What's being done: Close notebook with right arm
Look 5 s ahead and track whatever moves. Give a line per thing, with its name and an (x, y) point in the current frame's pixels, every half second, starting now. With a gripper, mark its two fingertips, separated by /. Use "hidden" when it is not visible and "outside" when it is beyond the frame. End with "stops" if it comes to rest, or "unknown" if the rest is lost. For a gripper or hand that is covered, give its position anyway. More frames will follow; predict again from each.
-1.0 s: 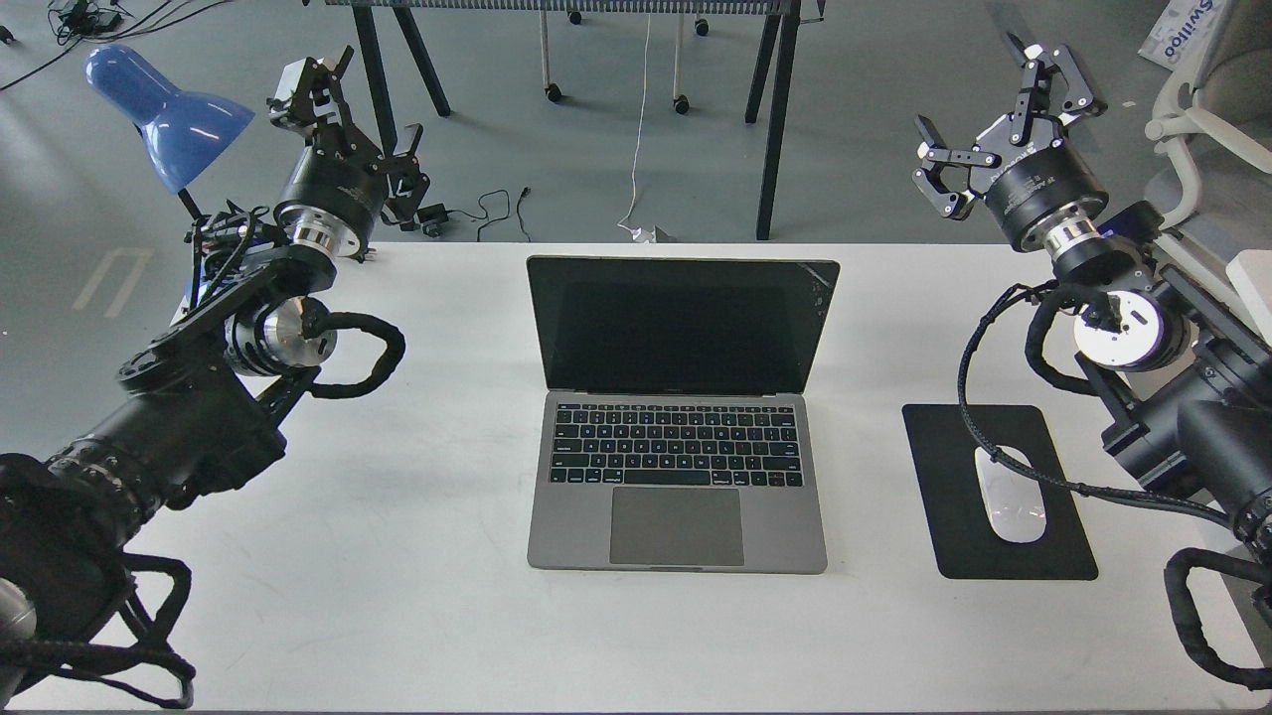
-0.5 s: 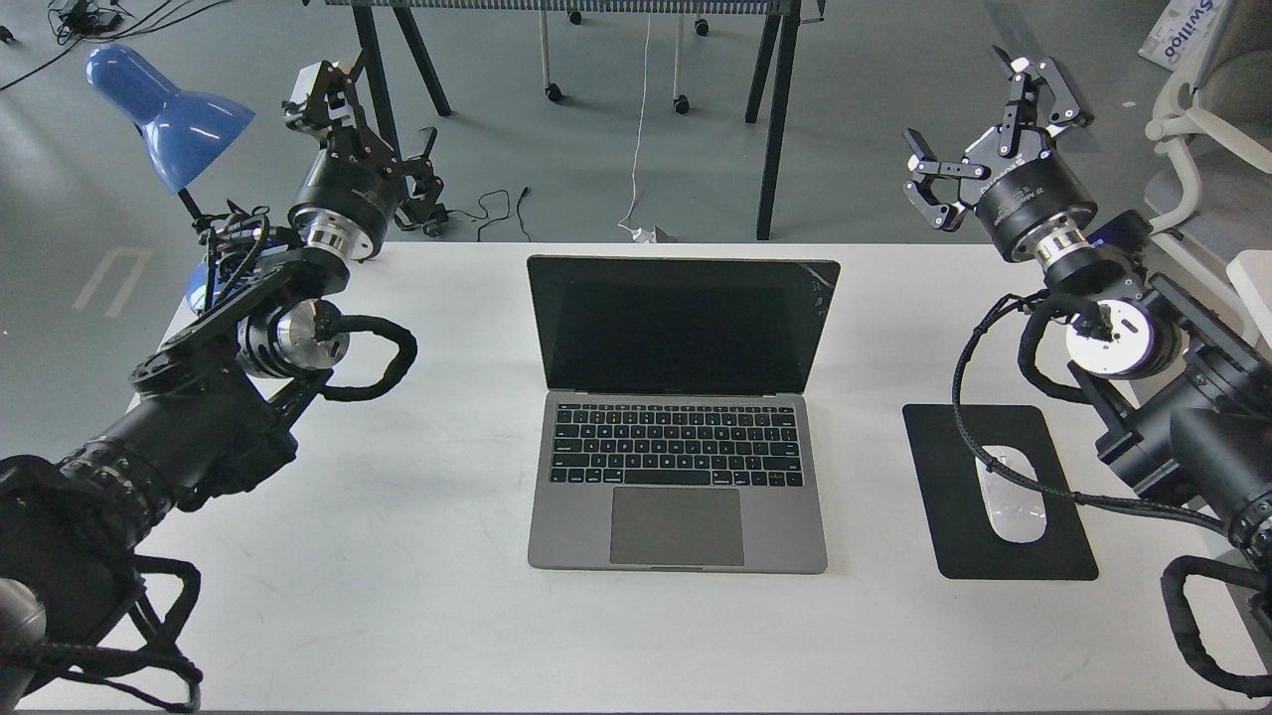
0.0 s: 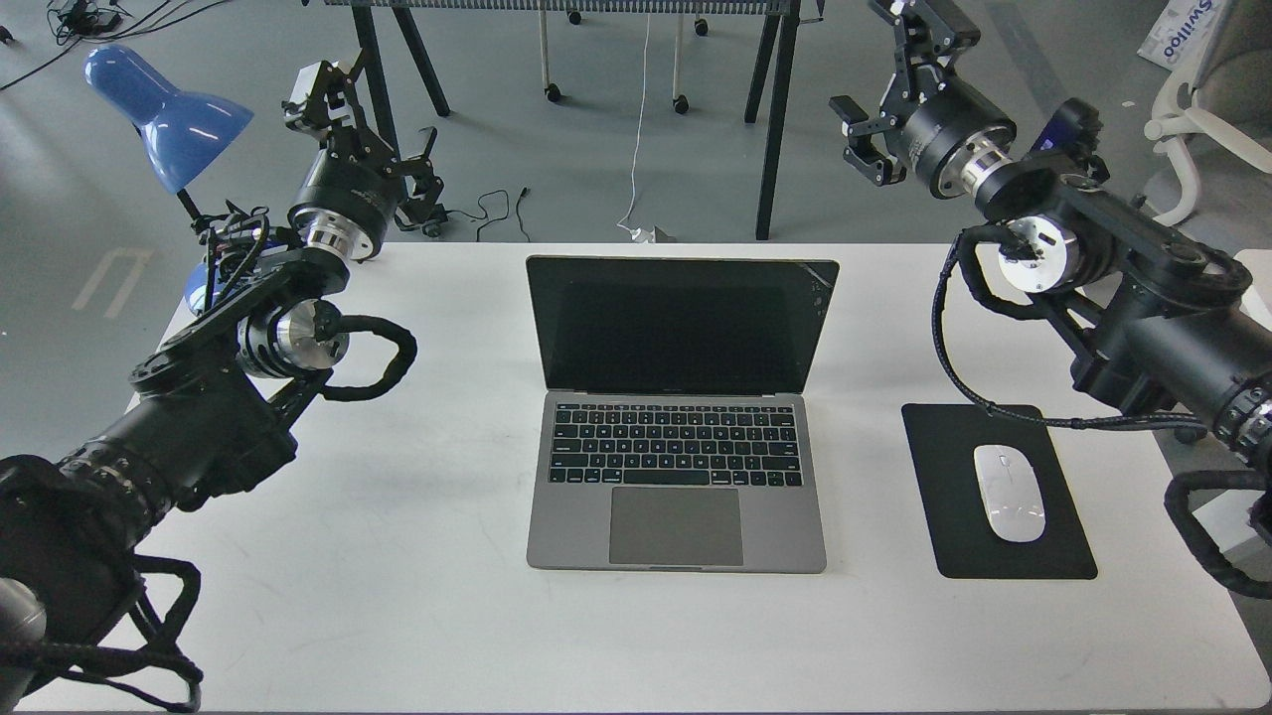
gray laptop: (680, 413) (680, 413) (680, 413) (680, 417) (679, 441) (678, 478) stops
robot's right gripper: outside/(828, 92) (775, 25)/(793, 105) (765, 72)/(789, 146) (693, 142)/(725, 209) (600, 224)/(641, 285) (600, 314)/(644, 371) (629, 431)/(675, 480) (658, 439)/(702, 488) (680, 179)/(697, 253) (870, 4)/(804, 96) (936, 51)/(855, 130)

